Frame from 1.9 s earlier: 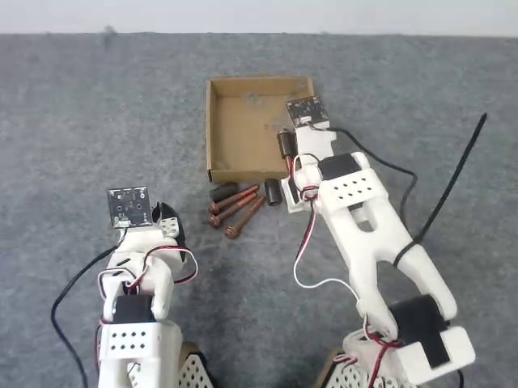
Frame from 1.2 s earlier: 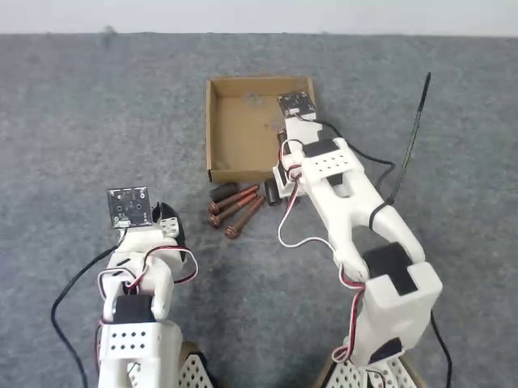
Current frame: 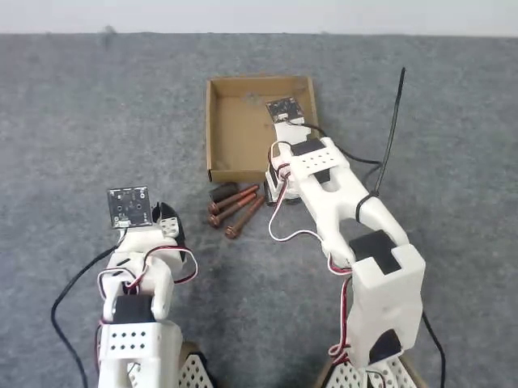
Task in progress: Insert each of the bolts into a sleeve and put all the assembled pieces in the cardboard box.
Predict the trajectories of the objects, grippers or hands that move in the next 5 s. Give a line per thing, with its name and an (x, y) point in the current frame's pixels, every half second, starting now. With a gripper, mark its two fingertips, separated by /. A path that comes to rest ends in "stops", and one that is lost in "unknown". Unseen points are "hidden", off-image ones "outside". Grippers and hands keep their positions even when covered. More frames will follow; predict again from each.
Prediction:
left gripper: (157, 204)/(161, 203) (157, 204)/(161, 203) (157, 204)/(161, 203) (161, 204)/(165, 203) (181, 203)/(186, 202) (193, 201)/(202, 200) (214, 202)/(228, 206) (232, 211)/(250, 220) (235, 213)/(256, 227) (237, 213)/(252, 225) (235, 216)/(242, 226)
right gripper: (287, 198)/(302, 193) (300, 205)/(315, 200) (315, 214)/(330, 210) (337, 229)/(351, 225) (351, 225)/(366, 222) (354, 221)/(368, 218) (356, 217)/(370, 215) stops

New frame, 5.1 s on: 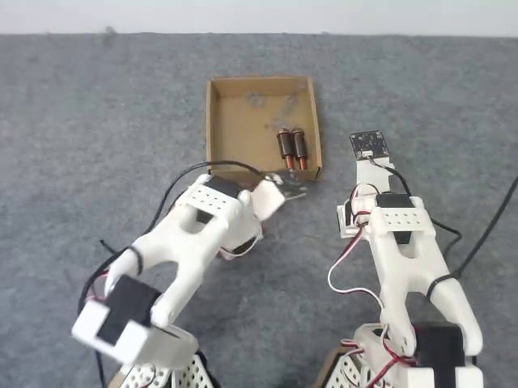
copper bolt: hidden (192, 216) (179, 212) (179, 212) (179, 212) (178, 207) (176, 200) (175, 198) (174, 197) (174, 189) (178, 171)
left gripper: (234, 217)/(240, 227) (178, 214)/(183, 226) (165, 209)/(172, 226) (161, 204)/(175, 215) (159, 215)/(183, 216) (160, 209)/(176, 210) (160, 198)/(170, 205) (161, 196)/(168, 205) (161, 194)/(167, 205) (162, 183)/(164, 195) (167, 163)/(168, 167)

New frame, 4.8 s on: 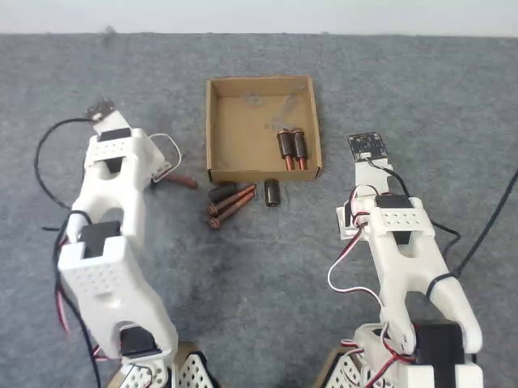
copper bolt: (173, 178) (186, 160) (188, 158) (190, 156) (191, 155) (188, 156) (184, 161) (181, 172) (179, 182) (176, 194) (178, 209)
left gripper: (163, 169)/(159, 179) (174, 154)/(182, 148) (176, 150)/(185, 145) (179, 147)/(187, 142) (180, 145)/(189, 140) (178, 146)/(187, 142) (175, 150)/(186, 147) (174, 160)/(184, 158) (171, 170)/(182, 168) (169, 181)/(179, 180) (170, 197)/(181, 195)
right gripper: (355, 217)/(370, 215) (355, 218)/(370, 216) (355, 220)/(369, 218) (354, 222)/(369, 219) (354, 223)/(368, 221) (354, 223)/(368, 221) (354, 223)/(368, 221) (354, 223)/(368, 221) (354, 223)/(368, 221) (350, 215)/(365, 213) (341, 196)/(356, 192)

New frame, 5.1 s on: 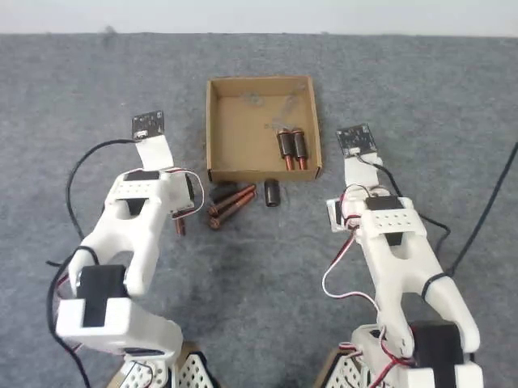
copper bolt: (178, 212) (178, 211) (178, 210) (178, 209) (178, 209) (178, 209) (178, 209) (172, 176) (176, 154) (189, 155) (202, 156)
black sleeve: hidden (320, 121) (313, 114) (298, 135) (288, 168) (286, 184) (267, 203) (255, 212) (253, 213) (251, 215) (248, 218)
left gripper: (171, 200)/(181, 198) (171, 199)/(181, 197) (171, 198)/(181, 196) (171, 197)/(181, 196) (171, 197)/(181, 196) (171, 197)/(181, 196) (171, 197)/(181, 196) (165, 166)/(176, 164) (169, 146)/(181, 145) (182, 148)/(195, 148) (194, 151)/(209, 151)
right gripper: (339, 192)/(354, 188) (319, 141)/(335, 137) (304, 112)/(321, 108) (289, 134)/(306, 128) (279, 168)/(296, 161) (277, 187)/(295, 179) (259, 206)/(276, 197) (247, 213)/(264, 204) (245, 215)/(262, 205) (243, 218)/(259, 208) (240, 220)/(256, 210)

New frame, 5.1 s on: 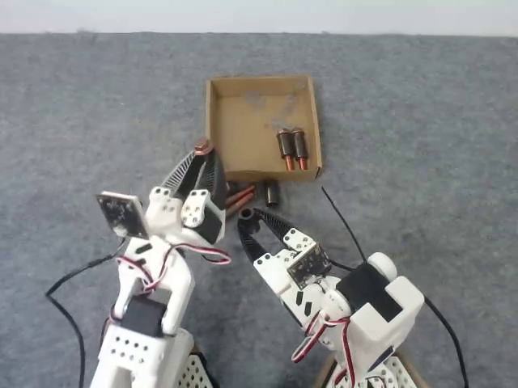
copper bolt: (205, 156) (223, 175) (224, 172) (227, 170) (230, 167) (231, 167) (231, 167) (231, 167) (233, 169) (236, 172) (248, 185)
black sleeve: (248, 218) (248, 218) (247, 219) (247, 221) (247, 223) (250, 223) (249, 220) (254, 216) (257, 211) (259, 207) (260, 203)
left gripper: (197, 151)/(211, 151) (215, 173)/(230, 172) (216, 169)/(232, 169) (220, 166)/(234, 165) (223, 163)/(237, 162) (223, 162)/(238, 162) (223, 162)/(238, 162) (224, 163)/(239, 162) (226, 166)/(241, 165) (229, 169)/(244, 168) (241, 183)/(257, 183)
right gripper: (240, 221)/(255, 211) (240, 221)/(255, 211) (239, 222)/(255, 212) (239, 223)/(254, 213) (238, 224)/(253, 215) (241, 223)/(256, 215) (241, 221)/(257, 212) (246, 217)/(262, 208) (248, 212)/(264, 204) (251, 208)/(267, 200) (252, 204)/(267, 196)

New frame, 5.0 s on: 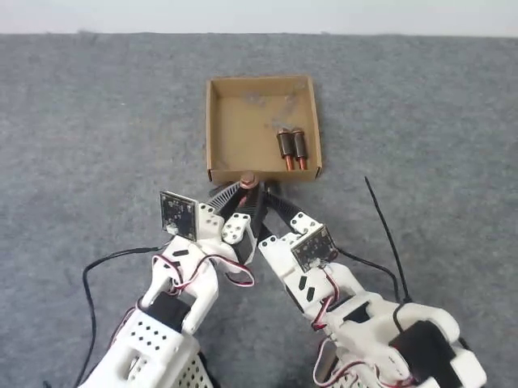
copper bolt: (248, 185) (249, 188) (259, 193) (263, 194) (269, 196) (284, 183) (294, 154) (286, 125) (277, 117) (267, 134) (268, 142)
black sleeve: (260, 203) (260, 203) (264, 201) (264, 199) (269, 198) (284, 186) (294, 155) (286, 125) (277, 117) (266, 130) (267, 138)
left gripper: (241, 183)/(257, 183) (242, 185)/(259, 185) (246, 186)/(274, 190) (234, 176)/(264, 180) (201, 170)/(222, 170) (171, 191)/(176, 190) (159, 209)/(164, 208) stops
right gripper: (252, 204)/(267, 196) (252, 204)/(267, 196) (257, 200)/(273, 191) (257, 199)/(274, 190) (262, 200)/(278, 192) (277, 186)/(294, 179) (286, 154)/(304, 148) (277, 123)/(295, 117) (268, 116)/(285, 110) (259, 133)/(274, 127) (260, 141)/(275, 135)

